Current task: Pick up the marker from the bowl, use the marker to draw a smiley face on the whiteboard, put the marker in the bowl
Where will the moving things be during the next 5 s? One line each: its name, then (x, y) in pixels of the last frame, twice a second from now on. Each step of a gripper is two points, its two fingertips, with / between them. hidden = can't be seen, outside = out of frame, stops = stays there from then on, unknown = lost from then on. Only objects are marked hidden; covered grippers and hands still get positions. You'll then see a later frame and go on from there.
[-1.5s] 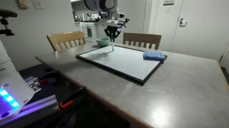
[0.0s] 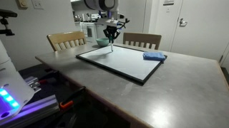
green and white marker: (112, 44) (111, 44) (112, 44) (113, 44) (115, 44) (117, 45) (118, 45) (120, 46) (122, 37) (119, 27) (111, 25)
gripper: (112, 43)/(110, 43) (111, 43)/(109, 43) (113, 44)/(110, 43) (114, 44)/(112, 43) (115, 44)/(113, 44) (117, 45)/(115, 44) (118, 45)/(116, 45) (120, 49)/(118, 49) (123, 45)/(121, 45) (121, 27)/(118, 27) (111, 27)/(109, 27)

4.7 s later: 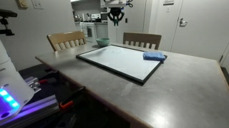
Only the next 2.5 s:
green and white marker: (116, 23) (109, 27) (104, 37) (104, 38) (103, 40) (103, 41)
gripper: (117, 26)/(115, 26) (109, 29)/(107, 29) (105, 37)/(103, 37) (105, 41)/(103, 41) (108, 40)/(103, 39) (108, 35)/(100, 35)

